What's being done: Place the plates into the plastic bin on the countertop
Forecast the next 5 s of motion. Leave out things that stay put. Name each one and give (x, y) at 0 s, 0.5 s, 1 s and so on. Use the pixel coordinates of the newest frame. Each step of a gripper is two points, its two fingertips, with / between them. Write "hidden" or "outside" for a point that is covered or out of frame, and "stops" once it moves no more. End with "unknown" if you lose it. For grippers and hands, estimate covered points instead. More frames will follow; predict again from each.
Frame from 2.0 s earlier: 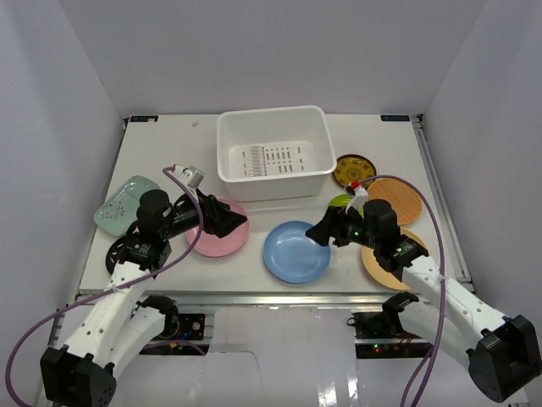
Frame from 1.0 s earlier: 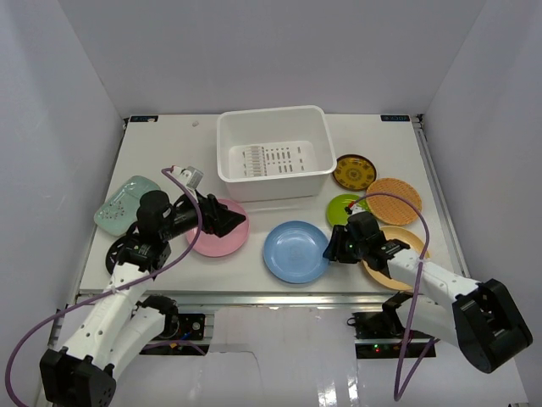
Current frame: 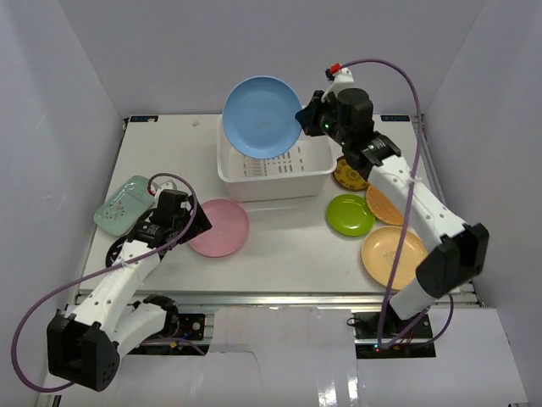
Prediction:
blue plate: (263, 117) (270, 149) (274, 163) (275, 162) (276, 162) (276, 162) hidden hidden hidden hidden hidden
pink plate: (218, 227) (218, 227) (216, 223) (213, 211) (241, 176) (272, 135) (274, 155) stops
robot's left gripper: (182, 237)/(207, 224) (184, 249)/(207, 235) (197, 247)/(197, 247) (184, 227)/(184, 227) (205, 188)/(205, 188) (243, 137)/(243, 137) (241, 152)/(263, 148) (234, 121)/(258, 122) (295, 235)/(319, 242) (344, 245)/(369, 250) (356, 250)/(361, 252)
robot's right gripper: (298, 115)/(298, 115) (295, 148)/(298, 148) (288, 140)/(306, 139) (292, 145)/(316, 143) (316, 164)/(340, 162) (347, 188)/(352, 188) (358, 193)/(366, 194) (342, 218)/(356, 220) (380, 150)/(396, 153) (378, 162)/(394, 164) (366, 174)/(382, 174)

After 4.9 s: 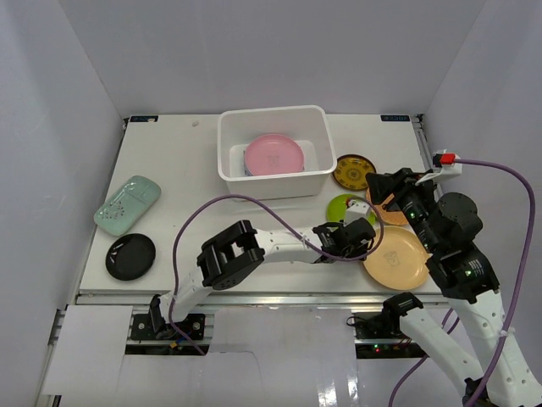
pale orange plate: (395, 258) (370, 257) (294, 142) (276, 149) (275, 153) stops
robot's left gripper: (353, 248)/(365, 251) (344, 252)/(344, 252) (258, 143)/(258, 143) (247, 148)/(247, 148) (240, 145)/(265, 140) (261, 165)/(286, 173) (250, 208)/(270, 225) (247, 215)/(267, 233) stops
robot's right gripper: (367, 173)/(383, 173) (366, 174)/(382, 175) (375, 173)/(390, 175) (364, 189)/(379, 193) (383, 203)/(401, 215) (393, 222)/(401, 240) (395, 219)/(396, 229) (410, 213)/(410, 213) (414, 185)/(414, 185) (404, 188)/(405, 191) (392, 218)/(394, 234)

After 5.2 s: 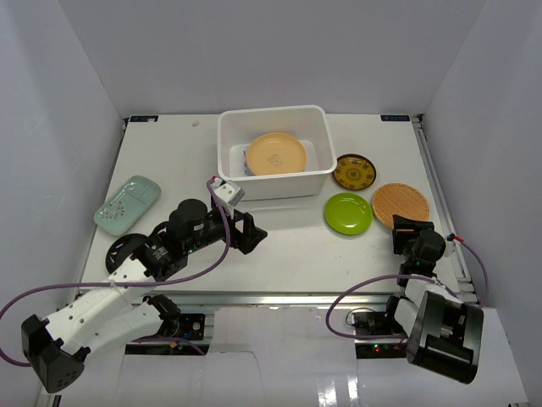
woven wicker plate: (401, 206) (401, 205) (399, 203) (403, 180) (373, 119) (270, 122) (267, 155) (271, 161) stops
lime green plate: (347, 214) (347, 214) (347, 214) (347, 214) (347, 214) (347, 214) (347, 214) (347, 214) (347, 214) (354, 216) (331, 228)
robot's left gripper: (246, 216)/(267, 233) (246, 216)/(267, 233) (244, 215)/(266, 231) (243, 214)/(265, 230) (239, 214)/(263, 224) (227, 222)/(252, 223) (239, 230)/(263, 230) (276, 230)/(297, 229) (311, 231)/(329, 230) (330, 219)/(331, 219) (310, 225)/(310, 225)
robot's right gripper: (396, 216)/(396, 229) (393, 216)/(392, 228) (390, 222)/(389, 223) (404, 202)/(404, 203) (367, 130)/(367, 131) (284, 137)/(284, 137) (280, 162)/(293, 167) (311, 140)/(322, 143) (381, 179)/(386, 184) (379, 192)/(385, 200) (373, 187)/(381, 199)

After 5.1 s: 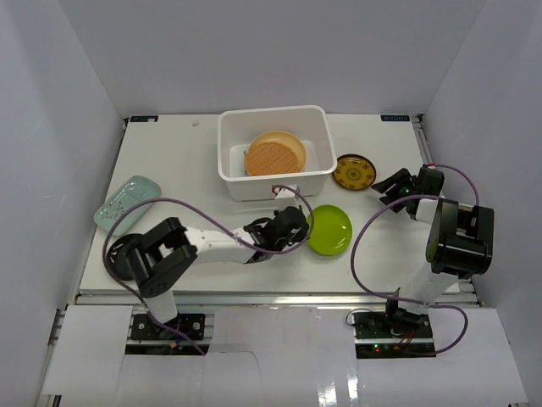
lime green plate: (328, 230) (291, 140) (278, 140) (272, 161) stops
dark-rimmed yellow patterned plate: (354, 172) (351, 171) (348, 159) (308, 124) (269, 137) (271, 156) (276, 160) stops
mint rectangular plate: (127, 205) (127, 205) (127, 205) (127, 205) (127, 205) (127, 205) (127, 205) (127, 205) (127, 205) (132, 202) (144, 194)
robot's left gripper: (307, 224)/(307, 224) (277, 146)/(277, 146) (256, 146)/(256, 146) (238, 155)/(262, 149) (199, 132)/(227, 129) (179, 197)/(207, 189) (149, 205)/(169, 185) (107, 224)/(121, 200) (107, 239)/(122, 218) (108, 227)/(114, 218) (125, 215)/(126, 213)
robot's right gripper: (372, 186)/(380, 197) (364, 182)/(364, 182) (389, 171)/(389, 171) (336, 131)/(336, 131) (291, 137)/(291, 137) (279, 145)/(297, 148) (271, 156)/(286, 154) (229, 220)/(241, 210) (236, 233)/(248, 222) (234, 236)/(246, 225) (233, 238)/(245, 228)

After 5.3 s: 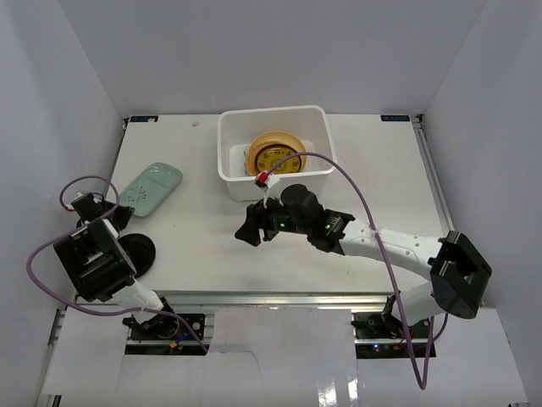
mint rectangular plate: (150, 190) (159, 187) (157, 170) (172, 127) (233, 117) (279, 137) (285, 152) (288, 159) stops
robot's left gripper: (132, 209)/(132, 208) (141, 205)/(141, 204) (140, 195)/(140, 193) (137, 158)/(137, 157) (201, 117)/(201, 116) (252, 139)/(252, 138) (245, 145)/(259, 136) (243, 112)/(261, 103) (176, 130)/(199, 138) (166, 162)/(193, 168) (160, 173)/(189, 179)
robot's right gripper: (235, 234)/(247, 225) (249, 233)/(262, 224) (254, 227)/(268, 219) (268, 214)/(282, 207) (299, 193)/(313, 189) (316, 190)/(331, 187) (317, 195)/(332, 192) (303, 200)/(317, 198) (215, 236)/(229, 231) (162, 245)/(177, 241) (148, 248)/(160, 247)

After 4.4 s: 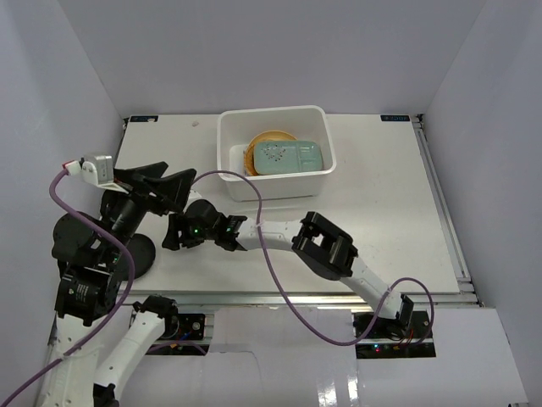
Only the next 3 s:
black plate: (130, 256) (130, 256) (141, 261) (180, 239) (246, 155) (276, 154) (283, 161)
robot's left gripper: (167, 161)/(193, 167) (160, 173)/(189, 178) (158, 177)/(187, 181) (157, 168)/(187, 171) (177, 173)/(204, 174) (181, 185)/(208, 186) (182, 190)/(209, 191)
robot's right gripper: (163, 244)/(178, 240) (148, 248)/(161, 247) (159, 255)/(159, 255) (201, 252)/(201, 252) (276, 149)/(276, 149) (293, 156)/(299, 157) (294, 135)/(316, 136)

